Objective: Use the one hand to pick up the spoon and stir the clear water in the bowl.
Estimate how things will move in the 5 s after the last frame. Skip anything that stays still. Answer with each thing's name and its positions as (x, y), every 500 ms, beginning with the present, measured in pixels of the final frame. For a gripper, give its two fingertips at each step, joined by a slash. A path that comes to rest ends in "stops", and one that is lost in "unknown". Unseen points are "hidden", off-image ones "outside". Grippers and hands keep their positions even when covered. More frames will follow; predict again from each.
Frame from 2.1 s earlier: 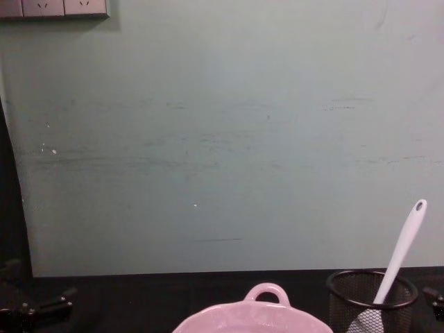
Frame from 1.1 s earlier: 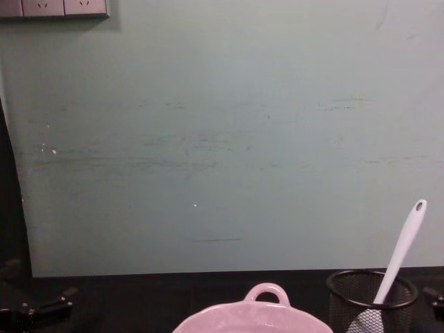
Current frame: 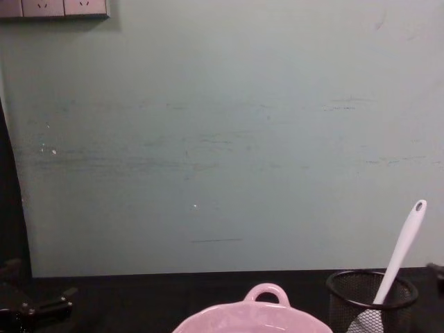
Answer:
white silicone spatula spoon: (388, 279) (388, 279) (388, 279) (389, 275) (389, 256) (390, 237) (378, 194) (369, 172) (368, 171) (365, 173) (330, 180)
robot's right gripper: (432, 272)/outside (404, 218)/outside (387, 196)/(421, 224) (391, 205)/(412, 222) (402, 206)/(407, 210) (396, 167)/(402, 169) (359, 102)/(365, 102) (349, 83)/(355, 83) (350, 85)/(356, 85) (351, 85)/(356, 85) (315, 93)/(320, 93)

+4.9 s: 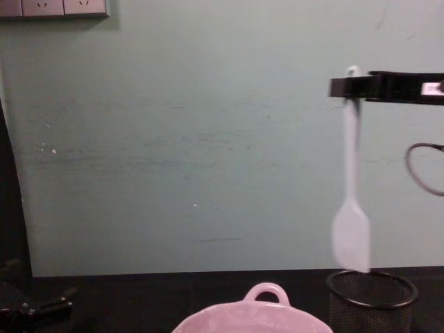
white silicone spatula spoon: (351, 175) (247, 202) (213, 257) (207, 278) (218, 280) (259, 276) (231, 288) (235, 286) (248, 280) (250, 276) (215, 282)
robot's right gripper: (334, 88)/(339, 88) (225, 114)/(231, 114) (191, 170)/(196, 169) (176, 201)/(181, 199) (194, 191)/(199, 190) (234, 191)/(239, 190) (213, 199)/(218, 198) (177, 193)/(182, 192) (216, 180)/(221, 179) (233, 191)/(238, 190) (190, 201)/(196, 200)

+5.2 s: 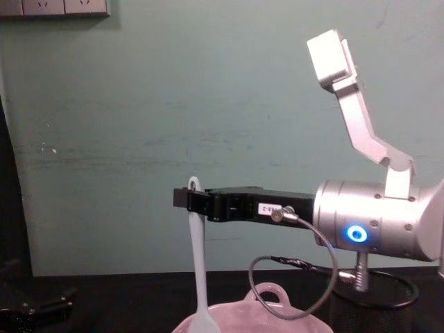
white silicone spatula spoon: (201, 284) (223, 266) (257, 274) (231, 288) (206, 280) (241, 268) (266, 275) (244, 288) (216, 284) (229, 271) (248, 278)
robot's right gripper: (179, 196)/(185, 195) (204, 184)/(209, 184) (236, 190)/(241, 189) (209, 198)/(214, 197) (181, 195)/(186, 194) (218, 182)/(223, 181) (252, 190)/(257, 189) (225, 200)/(231, 199) (184, 198)/(190, 197) (209, 186)/(214, 185) (238, 193)/(243, 192)

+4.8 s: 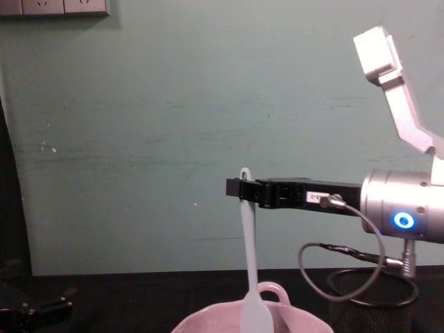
white silicone spatula spoon: (253, 269) (242, 292) (205, 290) (227, 275) (263, 275) (230, 283) (198, 291) (214, 292) (230, 292) (246, 293) (243, 244)
robot's right gripper: (230, 185)/(235, 185) (225, 200)/(231, 199) (181, 201)/(187, 199) (203, 191)/(208, 190) (240, 190)/(245, 189) (220, 200)/(225, 199) (173, 202)/(179, 201) (192, 193)/(197, 192) (231, 195)/(236, 195) (222, 203)/(227, 202) (220, 160)/(225, 159)

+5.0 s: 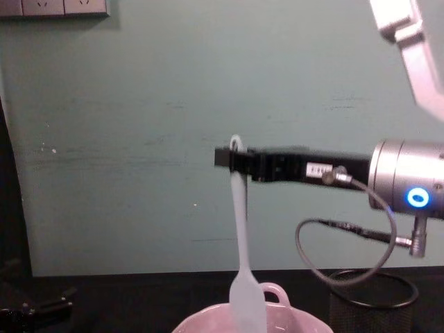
white silicone spatula spoon: (243, 244) (244, 213) (246, 182) (329, 179) (365, 211) (376, 253) (380, 268) (382, 273) (386, 277) stops
robot's right gripper: (220, 160)/(225, 159) (220, 111)/(225, 110) (225, 94)/(231, 94) (316, 88)/(322, 88) (363, 121)/(368, 122) (386, 171)/(390, 173) (389, 191)/(392, 194) (389, 200)/(393, 202) (392, 203)/(403, 212) (395, 215)/(420, 236) (425, 241)/outside

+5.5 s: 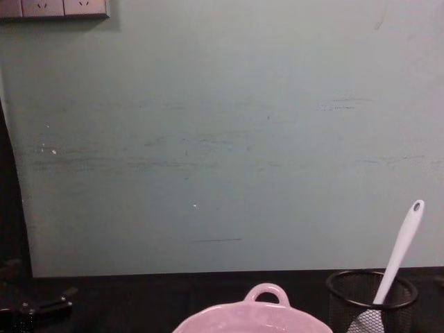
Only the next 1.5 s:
robot's right gripper: (440, 284)/outside (424, 281)/outside (423, 273)/outside (423, 273)/outside

